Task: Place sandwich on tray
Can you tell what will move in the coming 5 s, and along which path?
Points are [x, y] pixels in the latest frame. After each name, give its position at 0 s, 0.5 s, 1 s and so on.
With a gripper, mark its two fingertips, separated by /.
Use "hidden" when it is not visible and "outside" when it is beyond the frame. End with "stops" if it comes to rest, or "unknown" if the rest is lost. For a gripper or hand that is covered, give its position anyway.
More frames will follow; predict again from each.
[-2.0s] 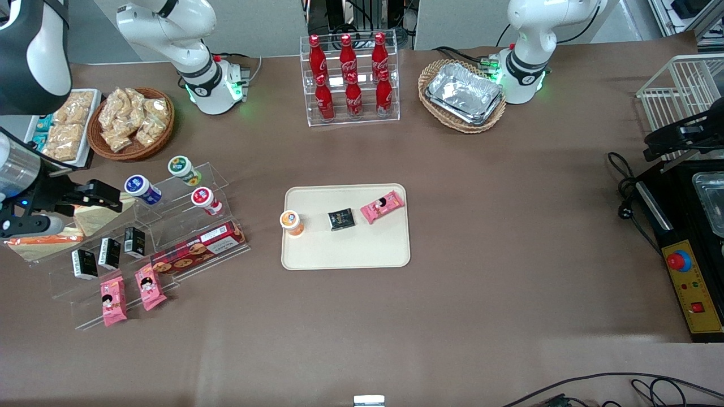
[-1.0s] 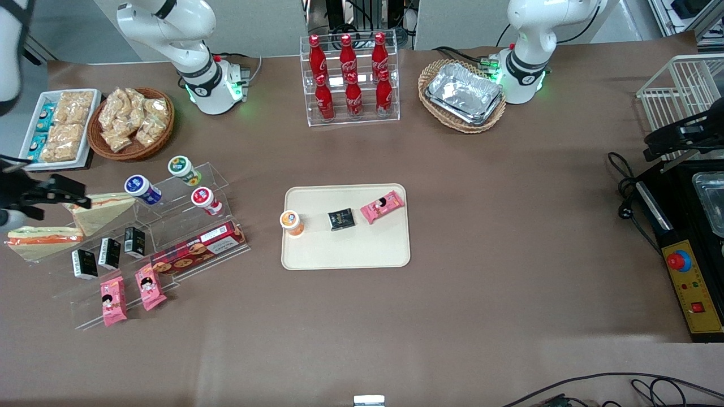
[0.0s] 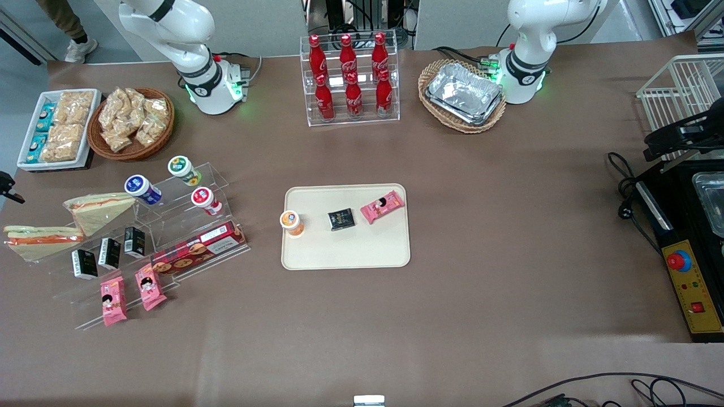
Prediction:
wrapped sandwich with orange filling: [43, 241] [43, 241] [43, 241] [43, 241] [43, 241] [43, 241] [43, 241] [43, 241] [38, 242] [28, 241] [48, 237]
black two-finger gripper: [12, 188]/[24, 202] outside outside outside outside outside [24, 222]/[21, 258] [30, 226]/[28, 256] [28, 233]/[31, 251] outside [27, 223]/[23, 242]

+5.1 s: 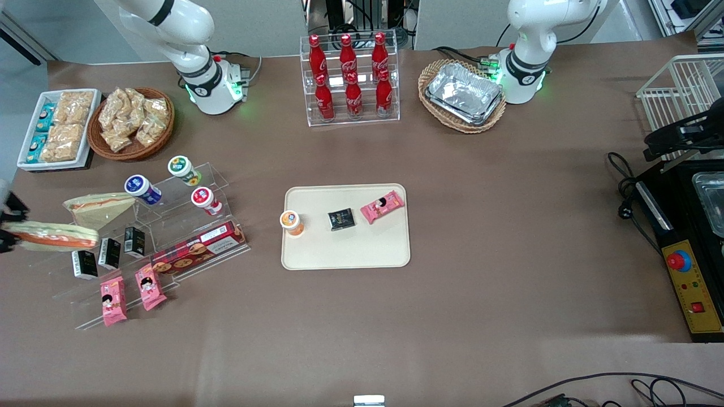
wrapped sandwich with orange filling: [52, 236] [119, 240] [225, 238] [319, 248] [347, 240] [337, 244] [339, 247] stops
black two-finger gripper: [27, 223]/[23, 242] [98, 225]/[92, 244] [212, 228]/[205, 247] [316, 239]/[309, 256] [349, 235]/[338, 248] [345, 241]/[325, 253] [349, 244]/[327, 256] [354, 245]/[331, 259] [356, 245]/[327, 264] [339, 230]/[310, 252] [298, 195]/[268, 224]

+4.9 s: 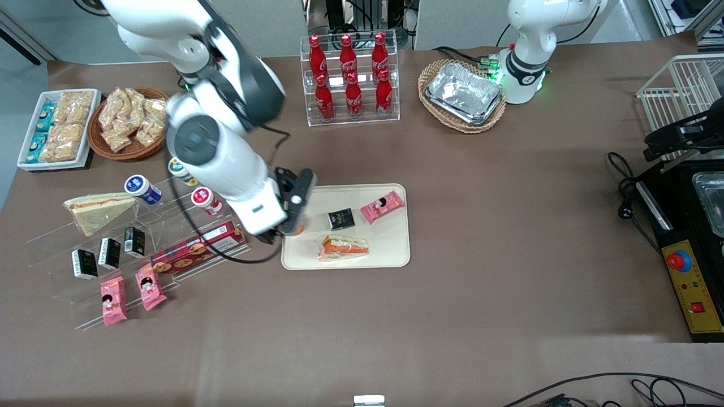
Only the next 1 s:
black two-finger gripper: [308, 203]/[279, 235] [269, 168]/[233, 190] [251, 161]/[246, 173]

